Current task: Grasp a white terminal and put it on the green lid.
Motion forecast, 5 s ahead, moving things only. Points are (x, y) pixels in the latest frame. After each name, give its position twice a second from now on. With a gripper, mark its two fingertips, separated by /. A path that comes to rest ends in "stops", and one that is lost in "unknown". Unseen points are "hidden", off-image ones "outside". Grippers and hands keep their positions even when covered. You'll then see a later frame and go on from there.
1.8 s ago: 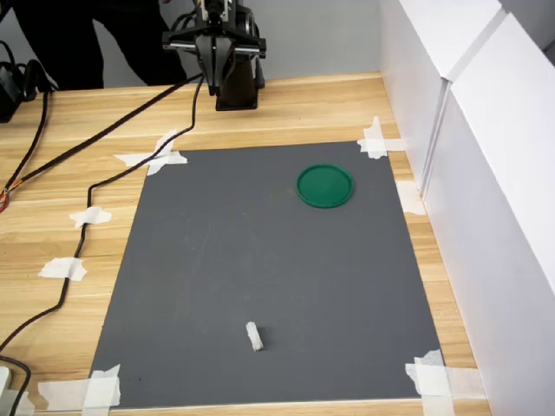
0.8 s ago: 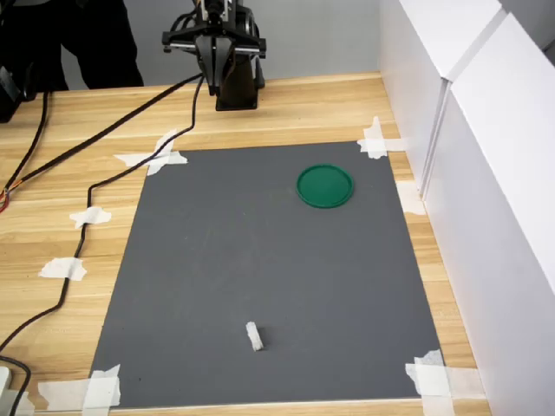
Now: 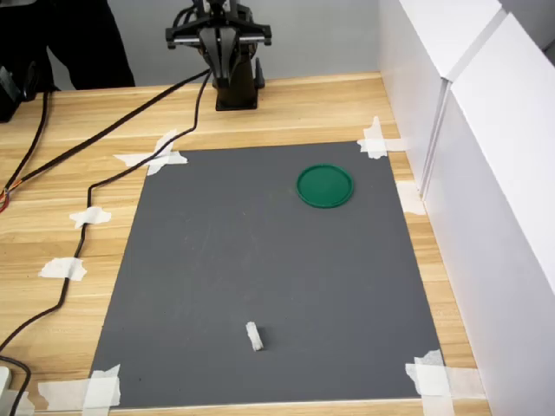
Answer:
gripper: (226, 83)/(226, 83) (236, 78)/(236, 78) (232, 106)/(231, 107) (251, 174)/(210, 185) (240, 251)/(186, 260) (242, 304)/(188, 320) (263, 305)/(213, 325) (259, 314)/(215, 332) (259, 321)/(219, 337) (251, 323)/(239, 328) (236, 326)/(235, 326)

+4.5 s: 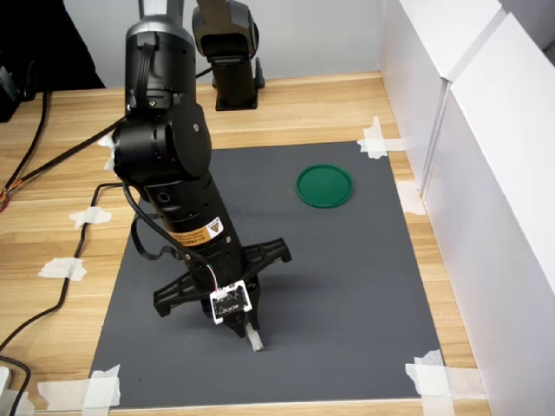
white terminal: (254, 336) (246, 341) (241, 344) (241, 344) (241, 344) (241, 344) (240, 345) (237, 346) (233, 315) (258, 225) (292, 175)
gripper: (251, 323)/(239, 328) (236, 326)/(235, 326) (240, 309)/(234, 311) (257, 315)/(215, 331) (258, 329)/(217, 345) (257, 335)/(216, 350) (258, 334)/(218, 349) (249, 339)/(225, 348) (248, 319)/(223, 328) (251, 214)/(227, 222) (311, 152)/(295, 163)

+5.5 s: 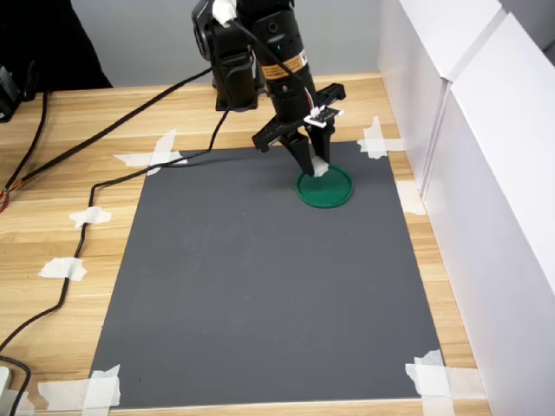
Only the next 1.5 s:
white terminal: (318, 166) (315, 176) (312, 185) (310, 191)
gripper: (324, 160)/(309, 171) (328, 166)/(311, 179) (321, 150)/(291, 169) (198, 90)/(197, 90)

